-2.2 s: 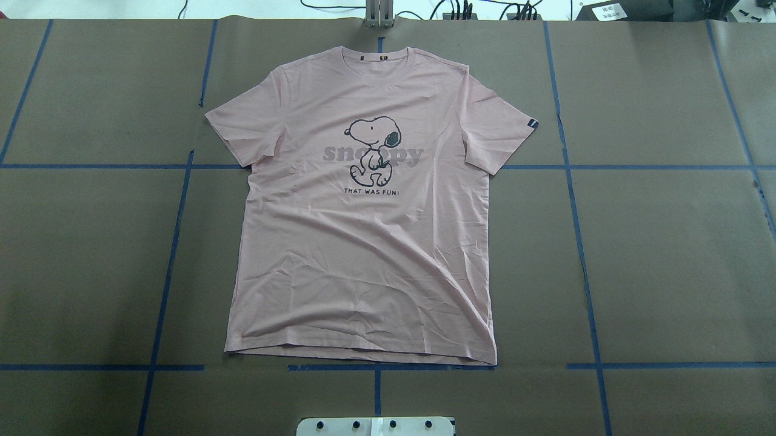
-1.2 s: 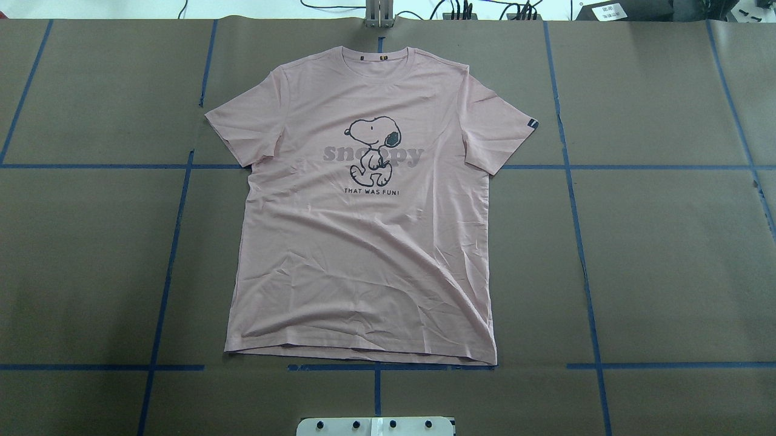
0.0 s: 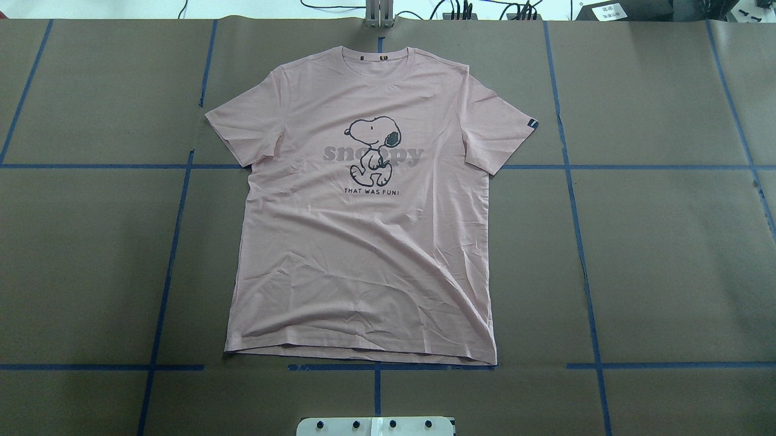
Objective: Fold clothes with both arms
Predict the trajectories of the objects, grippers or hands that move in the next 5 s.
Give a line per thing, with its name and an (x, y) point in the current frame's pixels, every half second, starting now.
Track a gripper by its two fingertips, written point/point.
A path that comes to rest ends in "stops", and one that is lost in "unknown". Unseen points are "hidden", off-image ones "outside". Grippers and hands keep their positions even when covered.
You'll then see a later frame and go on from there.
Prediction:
robot's left gripper: outside outside outside outside stops
robot's right gripper: outside (754, 76)/outside (625, 68)/(669, 67) (558, 87)/(596, 88) (534, 101)/(562, 102) (519, 112)/(543, 112) (518, 119)/(541, 120) (521, 122)/(542, 122) (525, 121)/(533, 121) (504, 106)/(505, 107) (452, 101)/(453, 101)

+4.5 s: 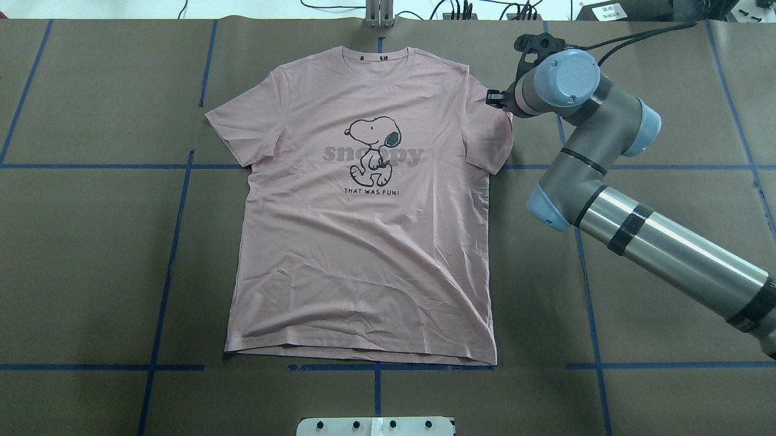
robot's left gripper: outside/(0, 82) outside/(0, 82) outside/(0, 82) outside/(11, 86) (49, 84)/(86, 97) (146, 105)/(176, 107) (189, 110)/(213, 111) (200, 112)/(218, 113) (206, 117)/(222, 117) (215, 120)/(217, 120) (224, 114)/(224, 114)
robot's right gripper: (504, 106)/(505, 107) (452, 101)/(453, 101) (438, 108)/(440, 109) (422, 100)/(458, 105) (476, 79)/(520, 79) (599, 78)/(639, 71) (634, 82)/(674, 72) stops

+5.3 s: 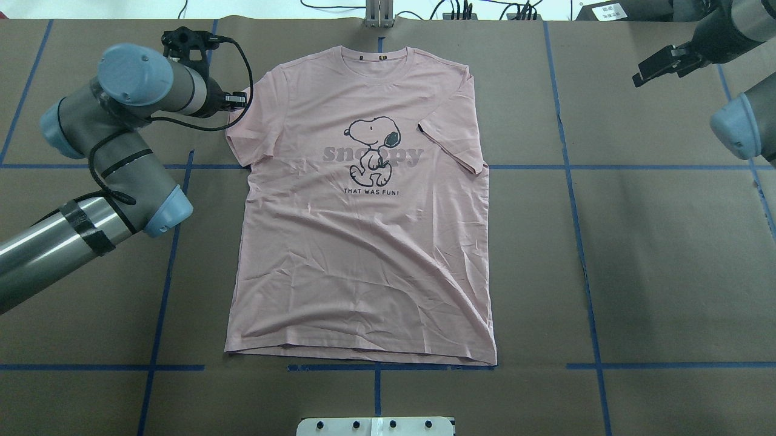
robot's left gripper: (236, 107)/(236, 107) (293, 113)/(293, 113) (296, 108)/(309, 108) (272, 119)/(315, 121) (253, 166)/(299, 170) (232, 240)/(279, 243) (225, 313)/(254, 312) (218, 327)/(239, 325) (218, 332)/(238, 331) (223, 339)/(241, 339) (226, 343)/(242, 342)
robot's right gripper: (635, 82)/(676, 73) (635, 82)/(676, 73) (634, 82)/(675, 73) (618, 81)/(659, 76) (556, 155)/(602, 157) (514, 262)/(558, 268) (493, 309)/(537, 315) stops

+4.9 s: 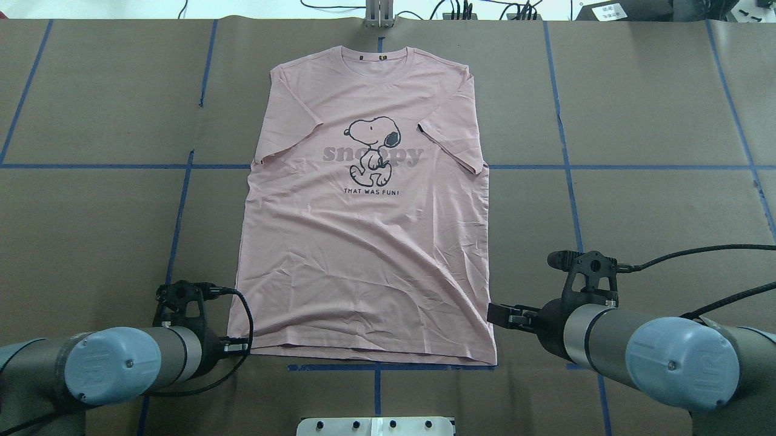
pink Snoopy T-shirt: (366, 210) (366, 210) (366, 210) (366, 210) (366, 210) (366, 210) (366, 210) (373, 228) (382, 253) (383, 281) (378, 256)
robot's left gripper: (225, 342)/(242, 341) (230, 343)/(238, 343) (235, 343)/(236, 343) (240, 343)/(241, 343) (244, 343)/(245, 343) (244, 343)/(245, 343) (245, 343)/(246, 343) (250, 343)/(251, 343) (239, 366)/(240, 366) (189, 361)/(190, 361) (217, 286)/(218, 286)
robot's right gripper: (493, 309)/(537, 315) (492, 310)/(537, 315) (490, 322)/(523, 328) (487, 345)/(509, 349) (487, 356)/(508, 359) (485, 359)/(502, 362) (484, 359)/(490, 360) (483, 353)/(483, 353) (529, 355)/(529, 355) (591, 375)/(592, 375) (537, 302)/(538, 302)

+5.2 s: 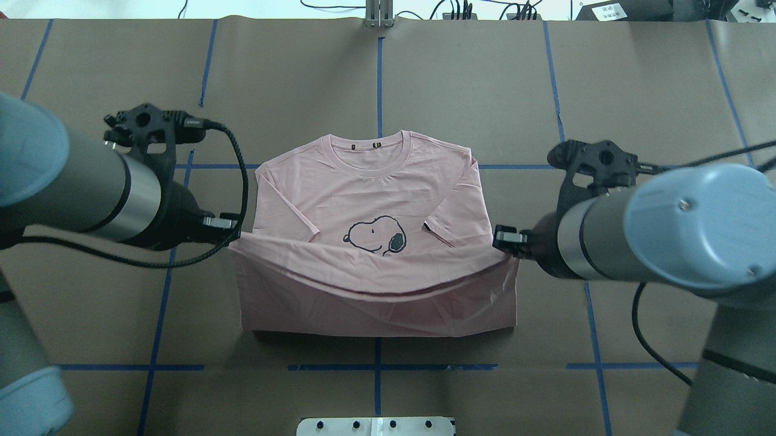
pink Snoopy T-shirt: (376, 240) (372, 221) (373, 217) (372, 214) stops
robot's left gripper: (224, 237)/(225, 237) (226, 155)/(227, 155) (248, 134)/(249, 134) (246, 135)/(252, 136) (229, 133)/(266, 136) (213, 159)/(256, 164) (221, 233)/(265, 236) (237, 271)/(271, 271) (240, 274)/(270, 274) (257, 276)/(258, 276) (253, 268)/(254, 268)
robot's right gripper: (518, 250)/(519, 250) (505, 155)/(506, 155) (481, 130)/(482, 130) (480, 128)/(481, 128) (467, 128)/(496, 131) (459, 130)/(503, 132) (465, 137)/(509, 139) stops

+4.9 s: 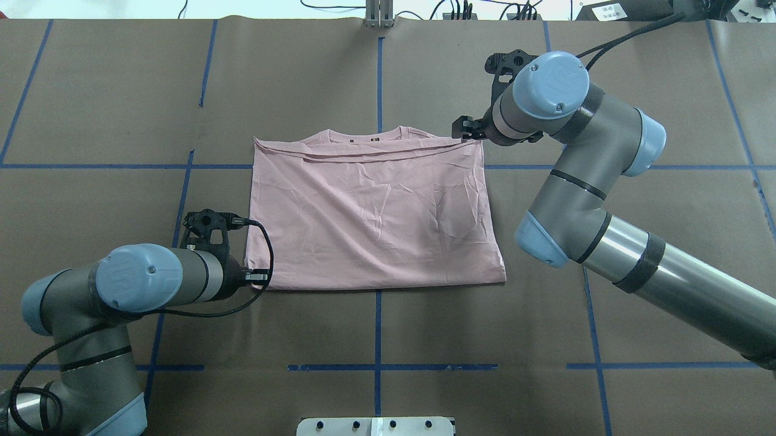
pink Snoopy T-shirt: (371, 212) (358, 193) (341, 170) (330, 160) (321, 151) (320, 151) (320, 151) (320, 151) (320, 151) (324, 152) (326, 154)
robot's left gripper: (255, 273)/(256, 273) (228, 196)/(229, 196) (225, 106)/(227, 107) (219, 73)/(228, 75) (181, 51)/(219, 66) stops
robot's right gripper: (464, 138)/(508, 140) (464, 138)/(508, 140) (464, 139)/(508, 141) (460, 138)/(504, 141) (428, 137)/(468, 143) (386, 146)/(414, 152) (387, 157)/(408, 160) (391, 157)/(410, 159) (397, 157)/(415, 159) (406, 159)/(412, 160) (405, 158)/(407, 158)

